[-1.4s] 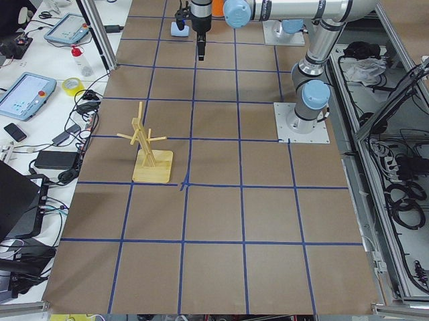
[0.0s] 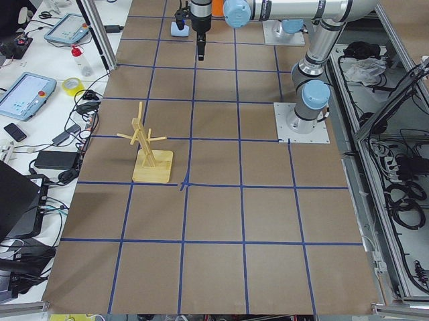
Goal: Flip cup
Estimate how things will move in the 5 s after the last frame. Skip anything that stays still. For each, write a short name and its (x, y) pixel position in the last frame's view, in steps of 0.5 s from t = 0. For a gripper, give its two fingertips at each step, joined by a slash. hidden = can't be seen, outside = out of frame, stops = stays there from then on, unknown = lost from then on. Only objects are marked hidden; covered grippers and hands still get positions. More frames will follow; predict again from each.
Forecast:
light blue cup: (180, 29) (180, 29) (180, 29) (180, 29) (180, 29) (179, 29) (178, 29) (177, 30) (176, 32) (174, 35) (178, 45)
robot's right gripper: outside outside outside (184, 22)/(186, 12) (184, 33)/(184, 23) (181, 38)/(182, 28) (180, 37)/(180, 33) (177, 35)/(177, 32) (178, 31)/(177, 28) (180, 38)/(176, 37) (179, 49)/(175, 48)

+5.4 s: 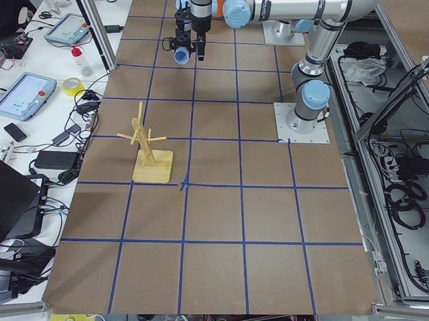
light blue cup: (182, 55) (183, 63) (183, 67) (184, 70) stops
robot's right gripper: (186, 60)/(182, 59) (187, 67)/(183, 67) (185, 72)/(181, 71) (187, 75)/(183, 74) (191, 77)/(183, 76) (192, 76)/(181, 75) (187, 62)/(175, 59) (183, 32)/(170, 26) (189, 3)/outside outside outside

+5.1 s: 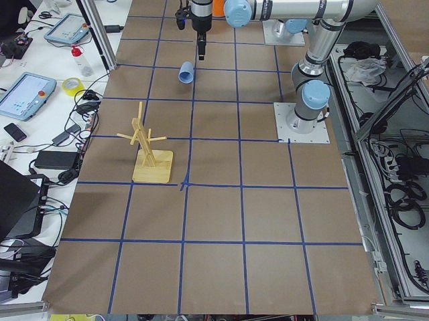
light blue cup: (186, 72) (186, 72) (186, 72) (186, 72) (186, 72) (186, 72) (186, 72) (185, 73) (180, 78) (171, 88) (164, 97)
robot's left gripper: (201, 61)/(201, 47) (201, 61)/(201, 48) (191, 64)/(191, 49) (180, 70)/(179, 53) (180, 81)/(179, 65) (184, 79)/(182, 63) (185, 76)/(184, 63) (185, 72)/(184, 67) (181, 69)/(181, 67) (174, 82)/(174, 80) (165, 93)/(165, 92)

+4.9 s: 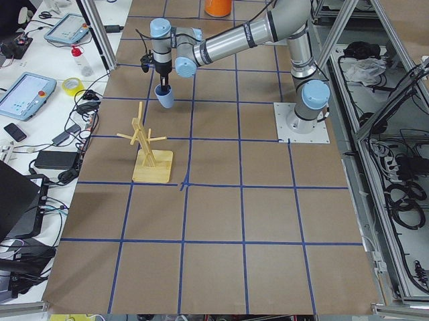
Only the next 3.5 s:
light blue cup: (164, 96) (162, 102) (160, 106) stops
robot's left gripper: (166, 92)/(166, 91) (160, 99)/(160, 98) (161, 103)/(161, 102) (162, 105)/(162, 101) (160, 95)/(162, 84) (176, 77)/(176, 65) (188, 54)/(189, 42) (202, 44)/(202, 31)

